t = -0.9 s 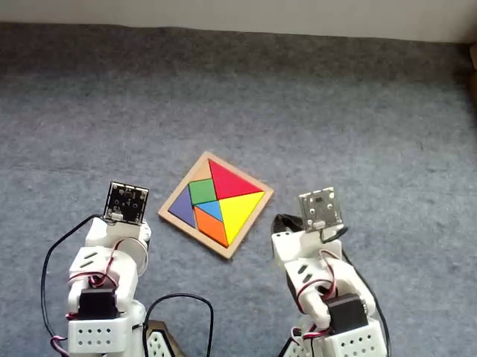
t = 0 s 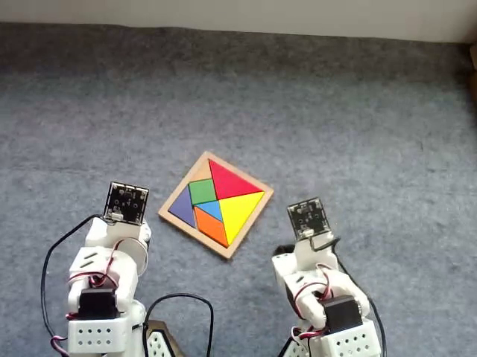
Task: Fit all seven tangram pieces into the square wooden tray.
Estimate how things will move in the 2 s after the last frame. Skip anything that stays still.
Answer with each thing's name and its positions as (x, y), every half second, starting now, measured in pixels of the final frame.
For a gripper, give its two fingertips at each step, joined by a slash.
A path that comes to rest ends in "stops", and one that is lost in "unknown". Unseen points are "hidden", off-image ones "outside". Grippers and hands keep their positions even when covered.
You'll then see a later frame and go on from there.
left gripper: (128, 242)/(124, 242) (125, 278)/(121, 277) stops
right gripper: (295, 265)/(300, 263) (298, 277)/(303, 275) stops

